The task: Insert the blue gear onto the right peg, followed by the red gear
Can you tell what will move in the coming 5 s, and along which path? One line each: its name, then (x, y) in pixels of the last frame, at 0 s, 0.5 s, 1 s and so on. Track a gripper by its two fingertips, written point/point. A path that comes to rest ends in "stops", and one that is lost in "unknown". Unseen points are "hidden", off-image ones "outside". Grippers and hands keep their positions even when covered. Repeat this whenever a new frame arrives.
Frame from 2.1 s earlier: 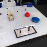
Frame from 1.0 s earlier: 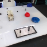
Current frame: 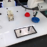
blue gear: (36, 20) (36, 20) (36, 20) (35, 20) (35, 20) (36, 20) (37, 20) (37, 19) (39, 17) (38, 16) (35, 18)
robot gripper: (35, 16)/(46, 15) (34, 21)/(45, 19) (34, 21)/(44, 19) (34, 20)/(44, 18) (32, 20)/(43, 18) (33, 21)/(42, 19) (33, 21)/(41, 19) (34, 21)/(41, 19) (35, 19)/(43, 17) (34, 18)/(42, 16) (30, 19)/(39, 18)

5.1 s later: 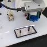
blue gear: (34, 18) (32, 22) (31, 26) (30, 27) (30, 27) (30, 26) (30, 26) (29, 28) (29, 29) (29, 30) (29, 30)
robot gripper: (29, 20)/(38, 18) (27, 24)/(37, 22) (25, 27)/(35, 25) (25, 28)/(35, 27) (25, 28)/(35, 26) (25, 28)/(35, 26) (25, 28)/(35, 26) (25, 29)/(34, 28) (25, 31)/(34, 29) (24, 31)/(35, 29) (24, 28)/(37, 26)

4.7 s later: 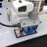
red gear: (27, 15) (27, 15) (27, 15) (27, 15) (27, 15) (27, 15) (27, 15) (27, 15) (28, 15) (29, 14) (30, 12)
robot gripper: (23, 31)/(36, 29) (24, 26)/(37, 23) (24, 20)/(37, 18) (23, 15)/(35, 13) (22, 13)/(33, 11) (23, 14)/(33, 13) (23, 16)/(33, 15) (23, 17)/(32, 15) (24, 17)/(31, 15) (26, 16)/(31, 15) (27, 14)/(33, 12)

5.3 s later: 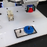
red gear: (30, 10) (32, 12) (34, 14) (35, 17) (34, 22) (32, 26) (31, 27) (31, 26) (31, 24) (30, 27) (29, 28)
robot gripper: (28, 12)/(33, 11) (29, 14)/(35, 13) (31, 16)/(37, 14) (31, 19)/(39, 18) (30, 25)/(38, 23) (28, 28)/(36, 27) (28, 29)/(35, 28) (27, 28)/(35, 27) (27, 27)/(35, 25) (26, 29)/(34, 28) (25, 30)/(35, 28)

